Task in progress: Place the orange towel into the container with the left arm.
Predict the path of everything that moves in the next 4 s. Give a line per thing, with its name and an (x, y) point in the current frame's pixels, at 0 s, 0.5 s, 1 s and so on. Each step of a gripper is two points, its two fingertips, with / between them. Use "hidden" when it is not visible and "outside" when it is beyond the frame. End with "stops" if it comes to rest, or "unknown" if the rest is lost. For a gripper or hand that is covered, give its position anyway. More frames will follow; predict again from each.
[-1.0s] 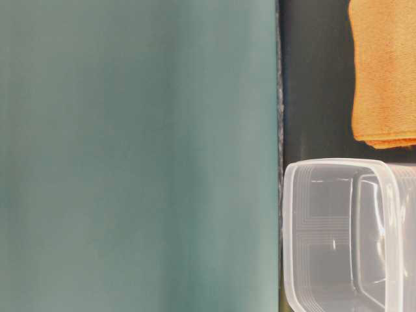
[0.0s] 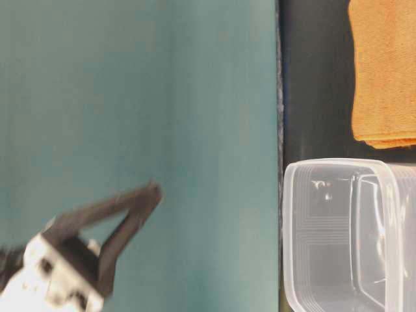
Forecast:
orange towel: (385, 72) (385, 72) (385, 72) (365, 68) (317, 59) (241, 185) (250, 232) (319, 244) (363, 248)
black robot gripper: (160, 194)/(154, 186) (254, 81)/(251, 74) (415, 57)/(415, 49) (380, 54)/(380, 44) (298, 35)/(295, 29) (226, 196)/(222, 191) (235, 261)/(232, 255) (261, 266)/(246, 254) (276, 266)/(252, 249)

